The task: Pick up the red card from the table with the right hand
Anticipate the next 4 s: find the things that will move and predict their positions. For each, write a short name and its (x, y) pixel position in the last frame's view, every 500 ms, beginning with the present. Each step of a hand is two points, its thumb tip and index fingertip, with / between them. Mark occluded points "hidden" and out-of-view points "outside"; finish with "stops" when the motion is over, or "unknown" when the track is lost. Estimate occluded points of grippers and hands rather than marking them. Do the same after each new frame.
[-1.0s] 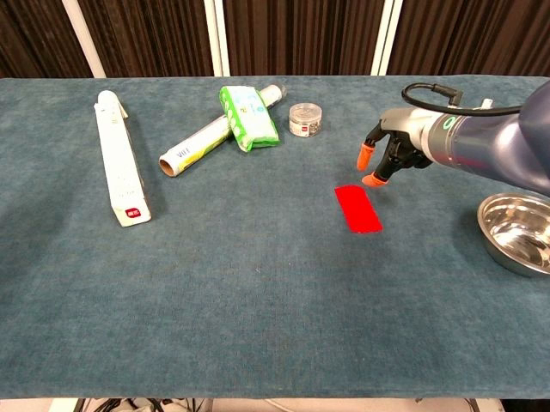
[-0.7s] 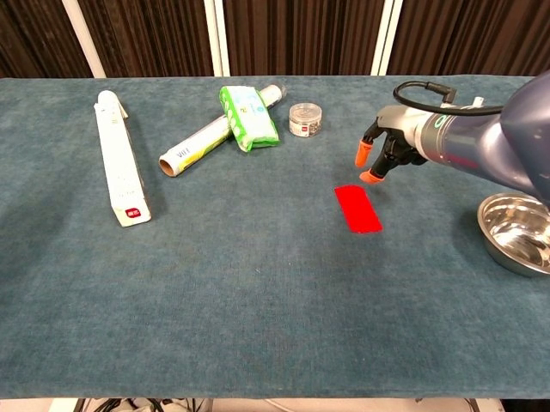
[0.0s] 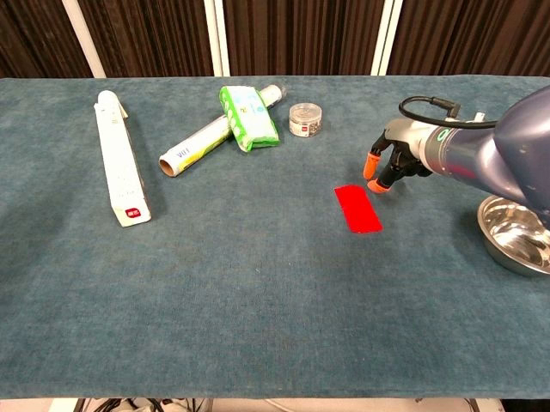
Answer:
red card: (357, 209) (357, 209) (357, 209) (357, 209) (357, 209) (358, 208) (357, 206) (349, 198) (342, 190)
five-fingered robot hand: (370, 185)/(368, 176) (365, 191)/(362, 182) (361, 194)/(358, 185) (360, 192)/(359, 185) (357, 191)/(357, 185) (358, 191)/(360, 185) (352, 185)/(352, 179) (348, 176)/(348, 170) (347, 162)/(346, 156)

